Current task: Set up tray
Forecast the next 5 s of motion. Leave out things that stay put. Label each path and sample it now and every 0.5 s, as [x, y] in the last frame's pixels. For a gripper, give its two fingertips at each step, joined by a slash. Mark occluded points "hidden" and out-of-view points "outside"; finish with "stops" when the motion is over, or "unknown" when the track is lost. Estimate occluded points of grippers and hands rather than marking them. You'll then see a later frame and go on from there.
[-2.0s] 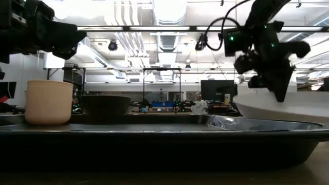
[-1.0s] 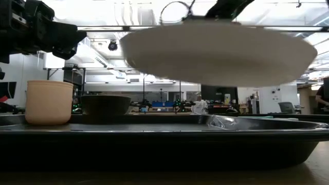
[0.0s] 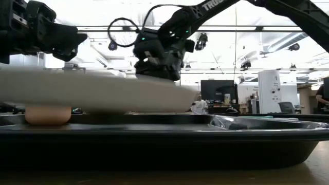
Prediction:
white plate: [90, 91] [40, 97] [28, 114] [30, 118] [29, 122] stops
peach cup: [49, 102] [48, 102] [43, 102] [38, 102] stops
robot's left gripper: [86, 40]/[80, 36] [88, 49]/[82, 45] [87, 50]/[82, 46] [87, 53]/[81, 49] [87, 54]/[81, 50] [87, 54]/[81, 50] [85, 62]/[79, 58] [85, 61]/[79, 57] [85, 61]/[79, 57] [85, 61]/[79, 57] [86, 57]/[80, 53]
robot's right gripper: [149, 106]/[149, 106] [111, 106]/[111, 106] [101, 115]/[101, 115] [99, 113]/[102, 115] [93, 102]/[102, 111] [93, 87]/[102, 98] [97, 101]/[104, 105] [81, 88]/[85, 94] [95, 66]/[97, 73] [162, 16]/[158, 26] [205, 23]/[198, 30]

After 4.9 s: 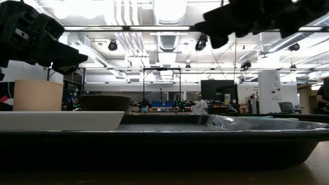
robot's left gripper: [85, 60]/[80, 56] [89, 50]/[84, 46] [90, 49]/[85, 44] [95, 44]/[93, 40] [106, 58]/[106, 57] [117, 75]/[115, 76] [115, 81]/[116, 85] [111, 88]/[111, 91] [103, 96]/[102, 101] [101, 100]/[101, 101] [102, 98]/[102, 98]
robot's right gripper: [200, 20]/[193, 28] [222, 30]/[216, 36] [250, 35]/[242, 41] [268, 53]/[258, 57] [272, 55]/[261, 57] stops

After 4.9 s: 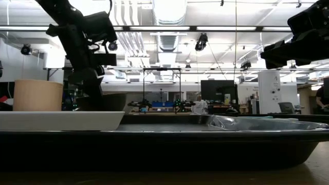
dark green bowl: [102, 107] [109, 89] [94, 65] [69, 74] [45, 83] [24, 90] [15, 89] stops
robot's left gripper: [102, 100]/[102, 100] [104, 81]/[104, 81] [73, 49]/[73, 49] outside outside outside outside outside outside [73, 10]/[65, 7] [70, 12]/[63, 8]

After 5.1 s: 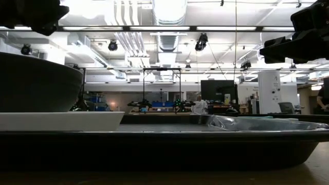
robot's left gripper: [70, 12]/[64, 7] [72, 19]/[66, 14] [81, 27]/[77, 23] [81, 29]/[76, 25] [79, 37]/[74, 34] [79, 45]/[73, 44] [80, 57]/[74, 56] [81, 51]/[76, 50] [79, 41]/[74, 38] stops
robot's right gripper: [269, 51]/[260, 53] [268, 52]/[259, 53] [266, 52]/[258, 54] [266, 53]/[258, 54] [266, 53]/[258, 55] [266, 55]/[258, 56] [263, 38]/[256, 43] [242, 41]/[242, 46] [226, 45]/[228, 48] [202, 72]/[205, 75] [193, 93]/[197, 96]

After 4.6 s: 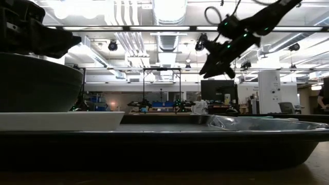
gray cloth napkin: hidden hidden hidden hidden hidden hidden [181, 117] [176, 111] [168, 98] [171, 79] [179, 57]
robot's right gripper: [198, 76]/[201, 79] [193, 94]/[197, 98] [194, 104]/[202, 109] [191, 114]/[199, 119] [193, 119]/[198, 123] [195, 120]/[195, 120] [190, 114]/[190, 114] [181, 104]/[181, 104] [175, 80]/[175, 80] [169, 42]/[169, 42] [178, 12]/[178, 12]

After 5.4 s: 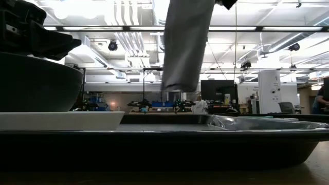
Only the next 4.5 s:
gray cloth napkin: [186, 40] [205, 58] [224, 75] [231, 93] [231, 110] [216, 116] [202, 121] [194, 118] [194, 118] [194, 122]
robot's right gripper: outside outside outside [209, 74]/[209, 74] [210, 91]/[210, 91] [183, 97]/[183, 97] [191, 124]/[191, 124] [174, 107]/[174, 107] [175, 105]/[171, 106] [171, 83]/[166, 88]

